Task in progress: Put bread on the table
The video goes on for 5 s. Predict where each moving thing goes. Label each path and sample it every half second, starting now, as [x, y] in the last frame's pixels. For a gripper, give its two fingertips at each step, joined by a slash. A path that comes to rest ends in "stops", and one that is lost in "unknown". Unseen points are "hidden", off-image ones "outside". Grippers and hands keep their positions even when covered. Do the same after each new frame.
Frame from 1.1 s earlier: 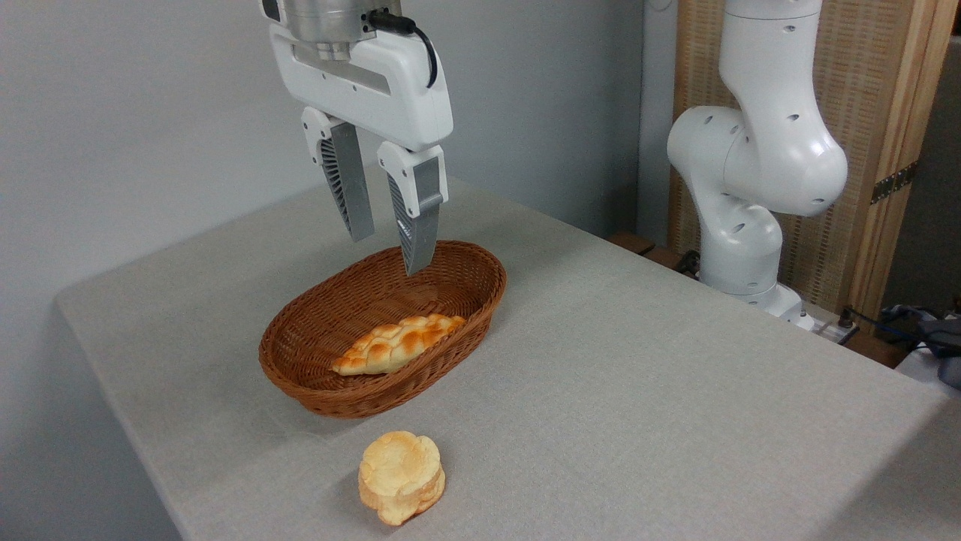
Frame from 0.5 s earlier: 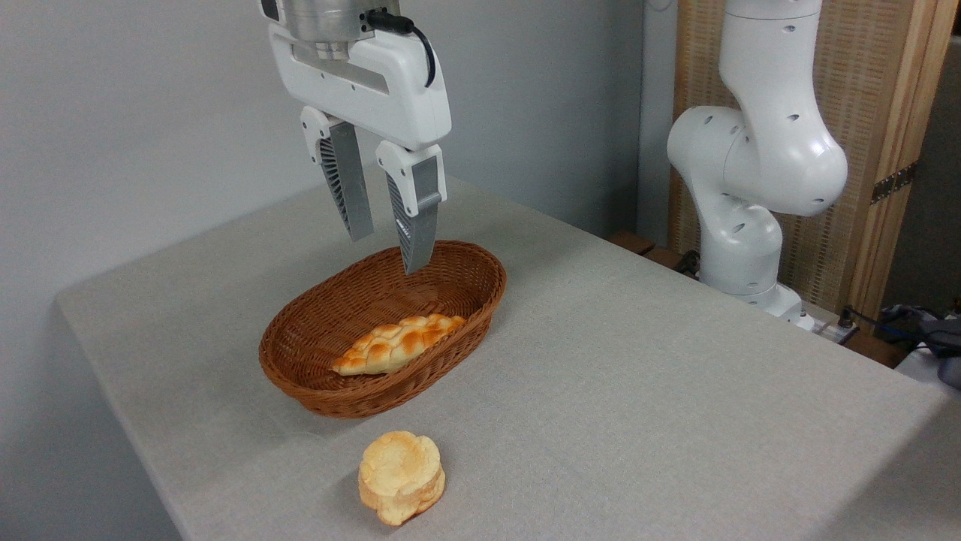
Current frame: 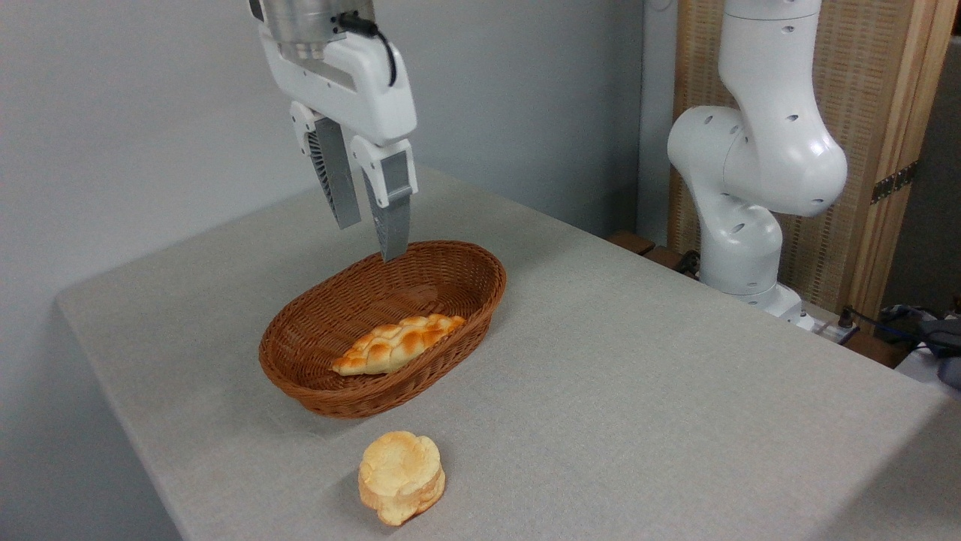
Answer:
long braided bread: [399, 344] [399, 344] [399, 344] [399, 344] [399, 344] [399, 344] [399, 344] [399, 344] [393, 327] [389, 297] [425, 290]
robot gripper: [350, 225]/[392, 258] [345, 257]/[375, 290] [379, 295]/[407, 327] [387, 314]/[411, 347] [390, 322]/[411, 357] [393, 324]/[414, 360] [393, 325]/[414, 361] [396, 331]/[410, 355] [389, 312]/[402, 334] [382, 281]/[397, 303] [418, 276]/[438, 295]

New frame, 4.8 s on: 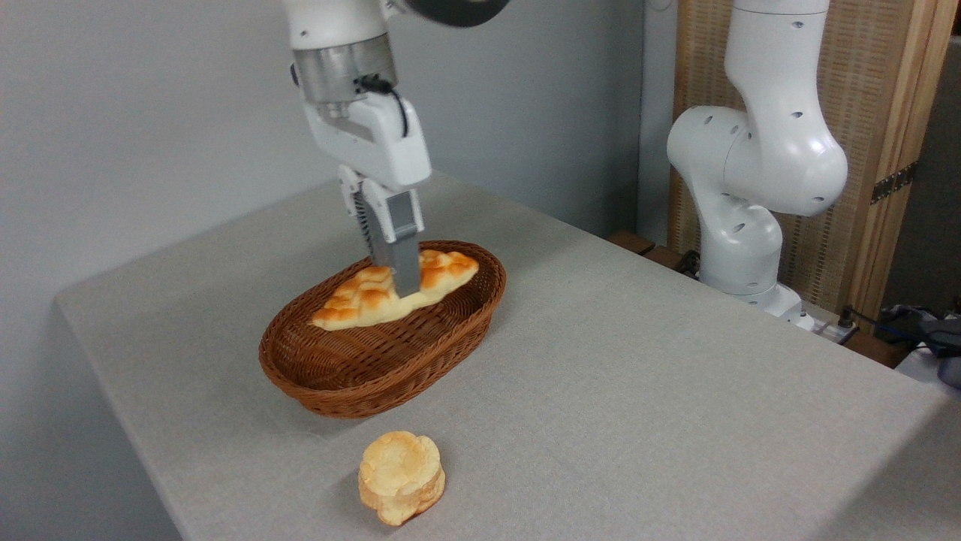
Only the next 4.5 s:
long braided bread: [395, 290] [471, 289] [522, 332] [556, 403] [578, 449] stops
robot gripper: [387, 275]/[407, 295] [464, 277]/[484, 297] [493, 276]/[518, 300] [491, 273]/[524, 305] [486, 269]/[529, 308] [405, 246]/[453, 279] [354, 233]/[407, 263] [350, 237]/[404, 267] [367, 229]/[420, 259] [368, 230]/[422, 261]

